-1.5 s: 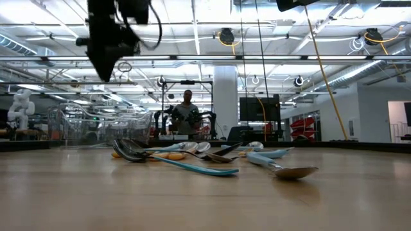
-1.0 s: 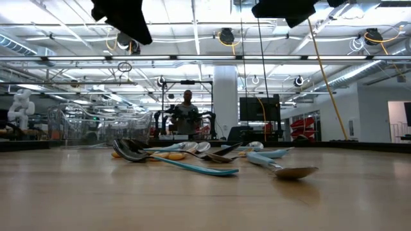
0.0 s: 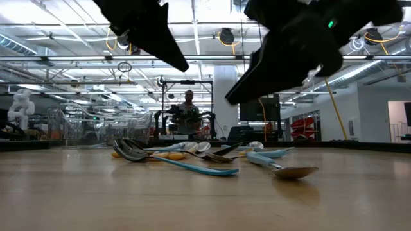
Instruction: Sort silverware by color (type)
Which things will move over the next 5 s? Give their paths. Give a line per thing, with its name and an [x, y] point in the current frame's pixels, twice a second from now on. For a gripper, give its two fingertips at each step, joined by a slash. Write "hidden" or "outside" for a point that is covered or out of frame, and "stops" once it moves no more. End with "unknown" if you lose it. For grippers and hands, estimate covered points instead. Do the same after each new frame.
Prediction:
large teal-handled spoon: [194, 151] [194, 151] [194, 151] [194, 151] [194, 151] [199, 147] [211, 124] [217, 92] [216, 79] [216, 66] [216, 58]
robot's left gripper: [185, 70]/[187, 71] [169, 81]/[169, 83] [170, 83]/[170, 85] [163, 78]/[162, 80] [163, 77]/[163, 78] [164, 76]/[163, 78] [164, 76]/[164, 78] [153, 77]/[153, 77] [159, 49]/[162, 46] [164, 40]/[166, 36] [167, 48]/[170, 45]
robot's right gripper: [225, 112]/[225, 109] [192, 127]/[199, 127] [178, 165]/[186, 158] [181, 165]/[189, 159] [188, 168]/[191, 167] [194, 161]/[195, 161] [219, 133]/[219, 133] [225, 91]/[225, 91] [227, 71]/[226, 71] stops

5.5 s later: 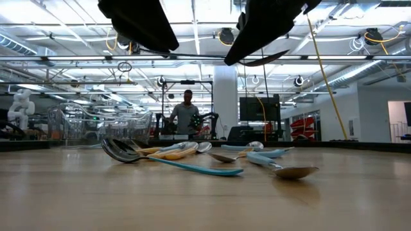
large teal-handled spoon: [218, 57] [220, 49] [222, 44] [221, 43] [219, 42] [219, 42] [218, 42] [217, 41] [210, 50] [200, 66] [190, 83]
robot's left gripper: [170, 57]/[176, 50] [160, 64]/[161, 61] [161, 56]/[160, 57] [166, 55]/[165, 55] [165, 55]/[164, 55] [164, 54]/[163, 54] [164, 54]/[163, 54] [163, 54]/[163, 54] [161, 56]/[161, 56] [156, 60]/[155, 61] [153, 72]/[153, 74]
robot's right gripper: [227, 69]/[226, 69] [230, 65]/[229, 65] [229, 57]/[229, 57] [228, 55]/[227, 56] [227, 54]/[226, 55] [227, 54]/[226, 55] [227, 54]/[226, 55] [227, 52]/[225, 55] [210, 11]/[210, 23] [253, 27]/[245, 36] [275, 6]/[263, 14]

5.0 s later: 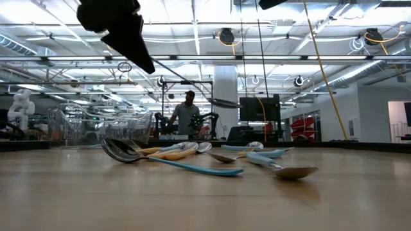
large teal-handled spoon: [190, 83] [164, 76] [155, 77] [137, 74] [119, 72] [107, 80] [106, 99] [106, 110] [107, 119] [103, 130] [94, 143]
robot's left gripper: [153, 72]/[153, 74] [136, 53]/[138, 53] [130, 52]/[132, 52] [119, 59]/[121, 60] [100, 50]/[102, 50] [93, 58]/[96, 59] [93, 82]/[96, 84] [98, 96]/[101, 97] [98, 103]/[101, 104] [98, 103]/[102, 105] [100, 102]/[105, 104]
robot's right gripper: [275, 6]/[263, 14] [285, 27]/[273, 31] [287, 26]/[274, 29] [285, 26]/[271, 27] [284, 26]/[271, 27] [281, 26]/[269, 27] [279, 27]/[268, 29] [274, 30]/[263, 31] stops

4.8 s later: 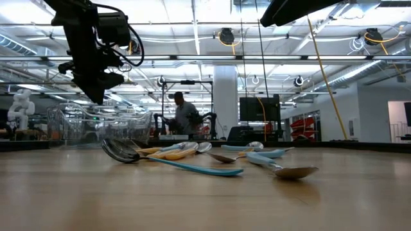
robot's left gripper: [98, 103]/[102, 105] [118, 96]/[122, 98] [153, 63]/[155, 62] [185, 77]/[187, 75] [177, 59]/[177, 53] [185, 71]/[186, 68] [202, 70]/[203, 67] [191, 81]/[191, 79] [186, 77]/[184, 73] [175, 86]/[171, 84] [174, 87]/[170, 86]
robot's right gripper: [273, 29]/[263, 31] [276, 34]/[266, 34] [272, 42]/[262, 41] [258, 77]/[250, 76] [268, 97]/[261, 97] [255, 104]/[249, 101] [247, 113]/[243, 113] [217, 86]/[223, 94] [214, 63]/[220, 79] [181, 103]/[194, 111] [162, 159]/[176, 154]

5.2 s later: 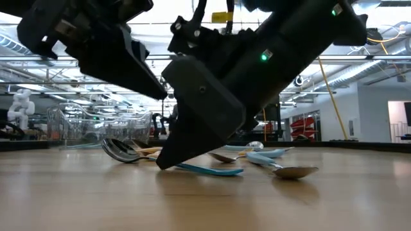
large teal-handled spoon: [164, 160] [155, 159] [166, 147] [191, 115] [242, 131] [280, 160] [288, 165] [288, 165] [291, 165] [297, 165] [298, 165]
small spoon with pale blue handle: [281, 167] [281, 167] [281, 167] [281, 167] [281, 168] [286, 167] stops
robot's left gripper: [165, 99]/[160, 99] [167, 78]/[164, 77] [171, 73]/[169, 72] [167, 68]/[165, 67] [166, 38]/[164, 33] [164, 40]/[163, 36] [170, 49]/[170, 46] [162, 42]/[160, 38] [164, 58]/[165, 55] [169, 69]/[170, 66] [168, 69]/[169, 66]
robot's right gripper: [160, 174]/[175, 167] [169, 180]/[174, 177] [172, 160]/[172, 160] [203, 118]/[203, 118] [228, 72]/[228, 72] [240, 84]/[240, 84] [251, 83]/[248, 86] [255, 168]/[246, 166] [240, 175]/[234, 169] [237, 157]/[235, 153] [264, 156]/[260, 154]

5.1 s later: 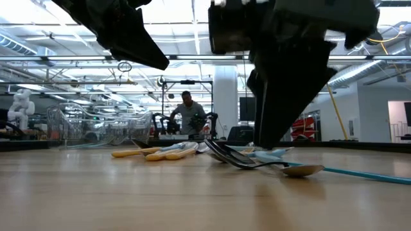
large teal-handled spoon: [298, 165] [298, 165] [283, 144] [267, 124] [275, 86] [257, 41] [252, 37] [252, 67] [258, 64] [270, 22] [276, 6]
robot's left gripper: [168, 69]/[169, 66] [167, 68]/[168, 65] [166, 67]/[166, 64] [161, 61]/[161, 57] [150, 53]/[148, 48] [142, 44]/[139, 37] [143, 44]/[142, 37] [162, 53]/[165, 50] [175, 66]/[180, 61] outside outside
robot's right gripper: [262, 164]/[259, 160] [267, 190]/[263, 181] [256, 182]/[256, 181] [236, 145]/[236, 145] [254, 98]/[254, 98] [215, 34]/[215, 35] [239, 44]/[239, 44] [249, 74]/[249, 73] [235, 61]/[235, 61] [257, 10]/[257, 11] [263, 3]/[263, 4]

